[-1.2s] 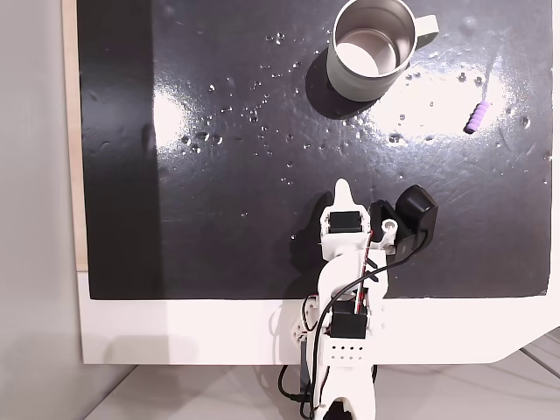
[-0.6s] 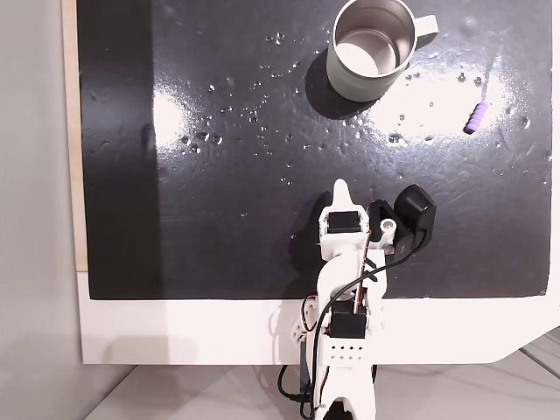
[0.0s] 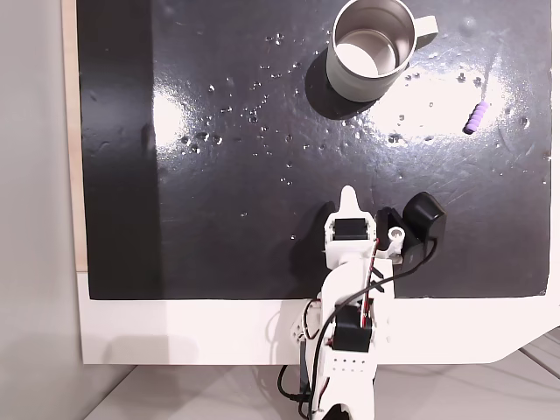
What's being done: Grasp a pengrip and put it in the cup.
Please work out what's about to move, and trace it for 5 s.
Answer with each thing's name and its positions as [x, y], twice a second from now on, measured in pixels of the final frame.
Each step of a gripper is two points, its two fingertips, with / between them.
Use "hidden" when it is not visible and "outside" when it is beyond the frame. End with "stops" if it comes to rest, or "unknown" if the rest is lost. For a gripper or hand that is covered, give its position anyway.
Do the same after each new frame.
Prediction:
gripper: [356, 188]/[356, 188] [413, 194]/[412, 191] [487, 160]/[474, 136] [504, 141]/[481, 118] [512, 132]/[488, 112] [497, 120]/[474, 102] [483, 118]/[460, 102] [480, 115]/[468, 107] [479, 120]/[476, 118] [483, 110]/[482, 107] [472, 50]/[471, 46]

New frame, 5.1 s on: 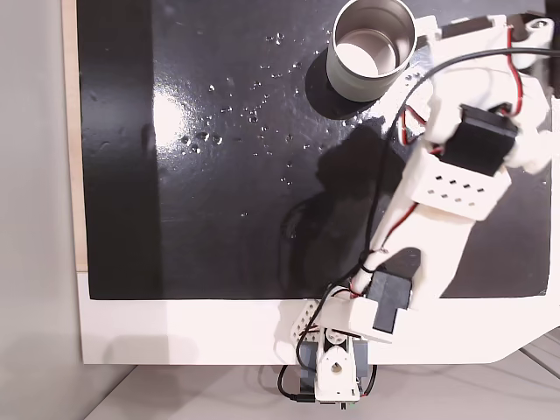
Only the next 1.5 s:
gripper: [460, 38]/[460, 34] [396, 32]/[396, 28] [398, 37]/[397, 23] [402, 42]/outside

